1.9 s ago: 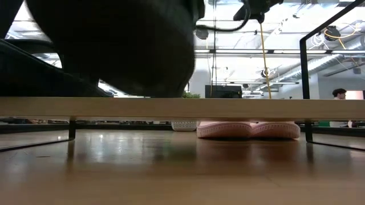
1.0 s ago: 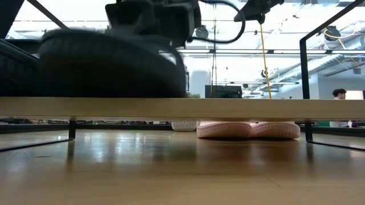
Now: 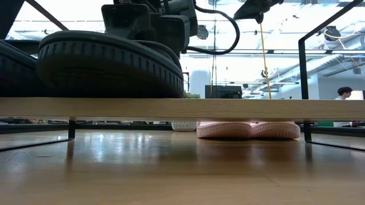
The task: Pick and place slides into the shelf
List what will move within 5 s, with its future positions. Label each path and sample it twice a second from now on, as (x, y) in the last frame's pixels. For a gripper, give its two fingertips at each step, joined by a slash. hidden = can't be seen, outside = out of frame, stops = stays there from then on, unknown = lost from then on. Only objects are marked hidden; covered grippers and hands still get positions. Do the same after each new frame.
black slide: (110, 65) (114, 65) (118, 64) (120, 65) (120, 65) (120, 65) (121, 65) (121, 64) (121, 65) stops
robot's left gripper: (116, 64)/(115, 51) (117, 67)/(115, 52) (117, 64)/(116, 49) (115, 62)/(114, 47) (115, 61)/(114, 45) (118, 64)/(117, 49) (120, 64)/(120, 50) (125, 66)/(126, 42) (138, 87)/(142, 50) (142, 78)/(146, 43) (150, 28)/(151, 1)
robot's right gripper: (234, 21)/(234, 23) (233, 19)/(233, 21) (232, 17)/(232, 19) (232, 17)/(232, 19) (232, 17)/(232, 19) (232, 17)/(232, 19) (232, 17)/(232, 19) (233, 19)/(233, 21) (233, 18)/(233, 21) (232, 15)/(231, 17) outside/(229, 2)

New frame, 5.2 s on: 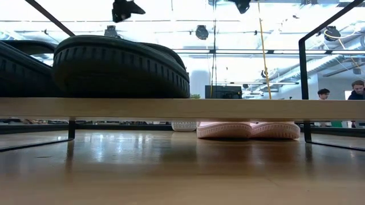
robot's left gripper: (144, 14)/outside (117, 14)/outside (118, 22)/(124, 6) (119, 22)/(123, 7) (119, 22)/(123, 7) (119, 22)/(123, 7) (120, 22)/(123, 8) (119, 22)/(122, 8) stops
robot's right gripper: (225, 1)/(224, 4) (232, 66)/(230, 68) (216, 73)/(214, 75) (223, 84)/(222, 86) (221, 84)/(218, 91) (218, 79)/(216, 93) (218, 86)/(216, 101) (222, 99)/(221, 114) (227, 109)/(226, 122) (223, 110)/(222, 123) (226, 120)/(225, 133)

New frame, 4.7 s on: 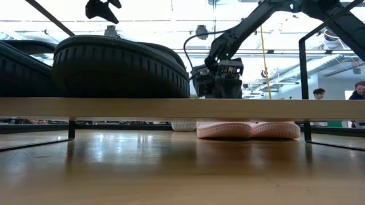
black slide: (121, 68) (121, 68) (121, 68) (121, 68) (121, 68) (121, 68) (121, 68) (121, 68) (121, 68) (119, 68) (111, 67)
pink slide: (224, 125) (224, 125) (224, 103) (224, 66) (227, 35) (246, 34) (258, 53) (264, 55) (270, 57) (284, 48) (277, 53)
robot's right gripper: (225, 118)/(224, 131) (227, 121)/(225, 132) (226, 126)/(226, 127) (220, 95)/(219, 96) (233, 23)/(233, 24) (232, 39)/(232, 39) (244, 55)/(244, 55) (243, 61)/(243, 61) (242, 63)/(242, 63) (252, 54)/(252, 54) (242, 70)/(242, 70)

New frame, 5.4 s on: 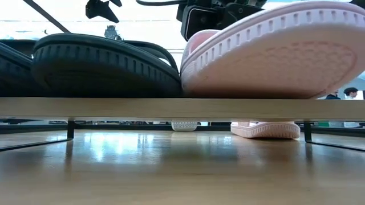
pink slide: (276, 53) (274, 51) (270, 57) (271, 59) stops
robot's right gripper: (238, 69)/(238, 69) (232, 66)/(230, 74) (227, 62)/(223, 81) (222, 58)/(217, 89) (214, 56)/(212, 86) (205, 41)/(202, 62) (252, 74)/(251, 83) (257, 103)/(256, 111) (257, 113)/(255, 121) (266, 119)/(264, 127) (272, 119)/(270, 130)

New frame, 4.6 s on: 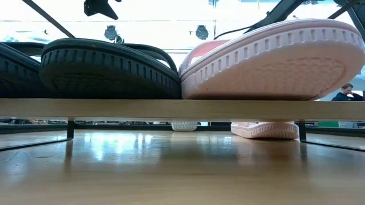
pink slide: (265, 126) (266, 126) hidden hidden hidden hidden (319, 14) (327, 22) (337, 32) (349, 46) (352, 51)
robot's right gripper: (270, 121)/(268, 130) (272, 120)/(270, 130) (273, 123)/(273, 124) (250, 95)/(250, 95) (240, 44)/(240, 44) (279, 4)/(278, 4) (299, 12)/(299, 12) (313, 21)/(313, 21) (329, 27)/(329, 27) (335, 40)/(335, 40) (333, 51)/(333, 51)

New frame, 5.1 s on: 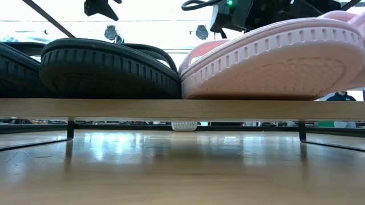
black slide: (110, 69) (110, 69) (110, 69) (110, 69) (110, 69) (110, 69) (113, 70) (117, 71) (118, 71) stops
pink slide: (352, 52) (353, 59) (354, 69) (354, 72) (354, 74) (354, 74) (352, 75) (351, 76) (350, 77) stops
robot's left gripper: (117, 20)/(121, 5) (123, 16)/(126, 0) (123, 16)/(126, 0) (123, 16)/(126, 0) (123, 16)/(126, 0) (123, 16)/(126, 0) (123, 16)/(126, 0) (123, 16)/outside (125, 15)/outside (131, 21)/(133, 4) (132, 24)/(135, 7)
robot's right gripper: (333, 51)/(333, 51) (331, 61)/(331, 61) (330, 65)/(328, 68) (318, 62)/(309, 77) (318, 58)/(302, 87) (303, 62)/(290, 90) (295, 70)/(283, 96) (292, 70)/(281, 96) (284, 76)/(274, 100) (276, 64)/(266, 87) (262, 78)/(255, 98)

